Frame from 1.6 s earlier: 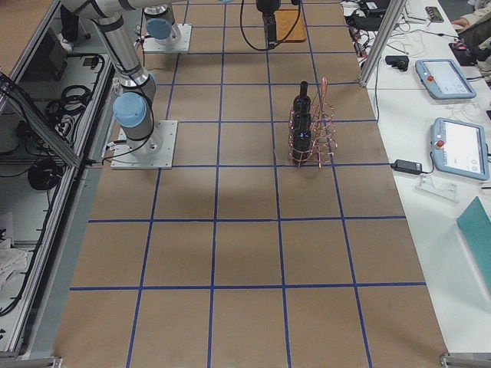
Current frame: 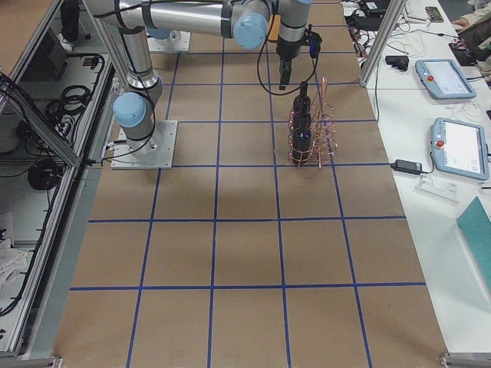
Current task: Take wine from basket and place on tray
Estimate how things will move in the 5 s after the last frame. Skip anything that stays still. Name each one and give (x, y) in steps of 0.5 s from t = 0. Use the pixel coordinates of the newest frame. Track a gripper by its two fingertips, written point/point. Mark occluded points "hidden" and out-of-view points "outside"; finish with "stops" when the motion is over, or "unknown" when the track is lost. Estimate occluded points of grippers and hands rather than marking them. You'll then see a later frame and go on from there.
dark wine bottle: (302, 125) (302, 125) (302, 125) (302, 125) (302, 125) (302, 124) (303, 122) (302, 116) (295, 94) (283, 73) (271, 52)
right gripper: (282, 90)/(285, 85) (292, 95)/(293, 90) (301, 100)/(302, 95) (302, 104)/(303, 98) (304, 107)/(305, 102) (305, 108)/(306, 103) (306, 105)/(306, 101) (304, 97)/(304, 94) (296, 69)/(296, 66) (283, 49)/(283, 46) (270, 29)/(270, 27)

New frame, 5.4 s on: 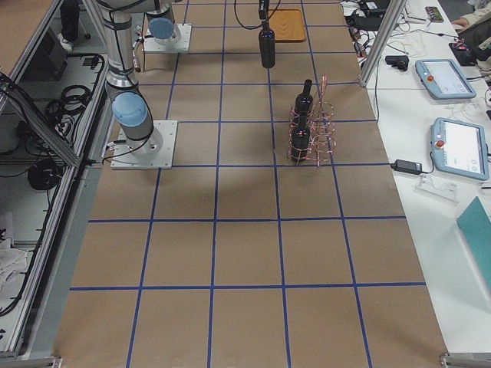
dark wine bottle: (267, 44) (262, 49) (258, 52) (258, 52) (259, 53) (259, 54) (259, 54) (259, 54) (259, 53) (262, 49) (266, 43)
right gripper: (265, 22)/(265, 20) (259, 26)/(259, 24) (258, 31)/(258, 28) (265, 37)/(265, 34) (273, 43)/(273, 39) (278, 48)/(278, 44) (269, 49)/(269, 44) (262, 43)/(262, 38) (262, 45)/(262, 41) (262, 49)/(262, 44) (262, 51)/(262, 47)
left gripper: outside outside outside outside outside outside (265, 20)/(265, 16) (260, 29)/(260, 25) (260, 32)/(260, 29) (263, 27)/(263, 25) (265, 23)/(265, 21)

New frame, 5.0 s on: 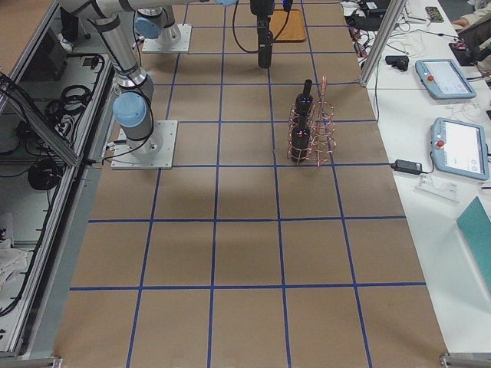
dark wine bottle: (265, 44) (278, 24) (287, 9) stops

